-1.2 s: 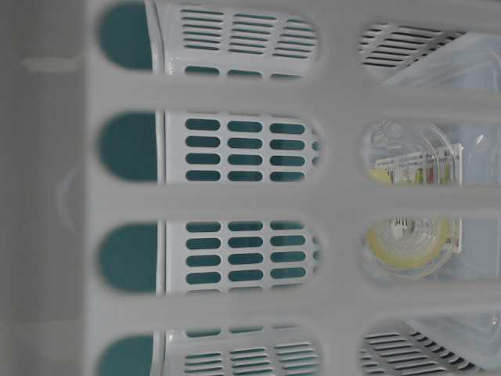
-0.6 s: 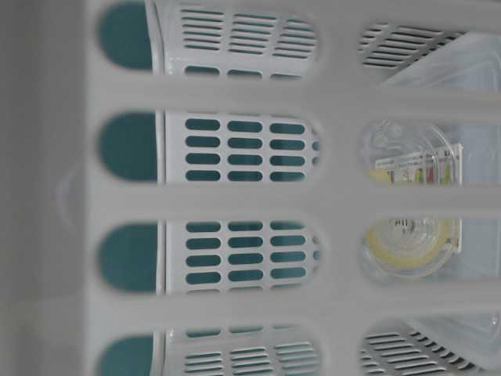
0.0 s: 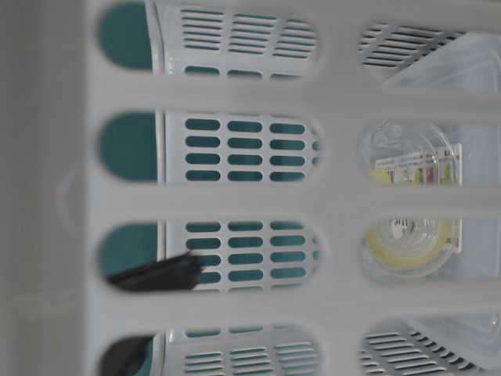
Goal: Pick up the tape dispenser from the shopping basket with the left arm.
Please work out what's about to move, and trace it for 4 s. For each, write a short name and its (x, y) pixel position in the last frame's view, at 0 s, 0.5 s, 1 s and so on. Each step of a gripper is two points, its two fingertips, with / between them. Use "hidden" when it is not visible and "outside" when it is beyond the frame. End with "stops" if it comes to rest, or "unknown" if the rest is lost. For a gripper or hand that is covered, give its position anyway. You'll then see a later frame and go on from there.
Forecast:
clear tape dispenser with yellow tape: (410, 199) (406, 198) (399, 197) hidden hidden hidden hidden (89, 170) (94, 175)
black robot gripper: (193, 252)/(201, 265) (320, 227)/(318, 232) (423, 226)/(407, 210) outside outside outside outside outside outside

